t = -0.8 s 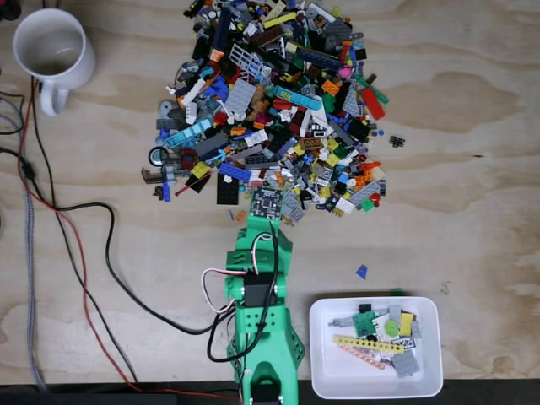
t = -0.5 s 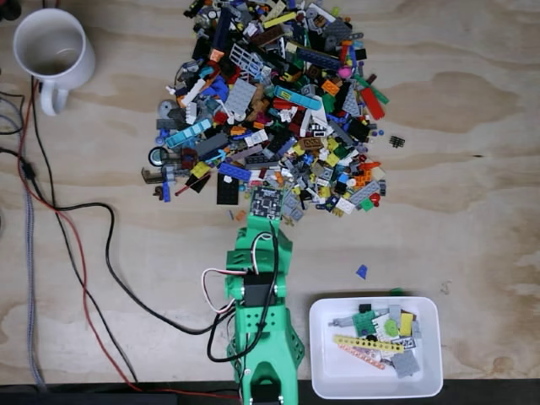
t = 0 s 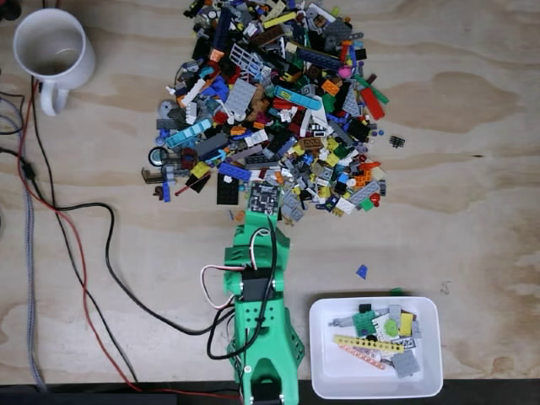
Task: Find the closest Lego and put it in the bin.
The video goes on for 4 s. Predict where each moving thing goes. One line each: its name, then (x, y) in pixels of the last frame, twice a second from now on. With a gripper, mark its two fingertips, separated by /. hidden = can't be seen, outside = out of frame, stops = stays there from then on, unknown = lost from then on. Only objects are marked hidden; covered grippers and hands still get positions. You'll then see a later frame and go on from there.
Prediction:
gripper: (265, 231)/(265, 231) (266, 233)/(265, 233) (257, 207)/(251, 199) (262, 204)/(259, 193) (261, 203)/(258, 195) (260, 202)/(259, 199) (320, 218)/(319, 215) (388, 336)/(388, 332) (407, 343)/(406, 327)

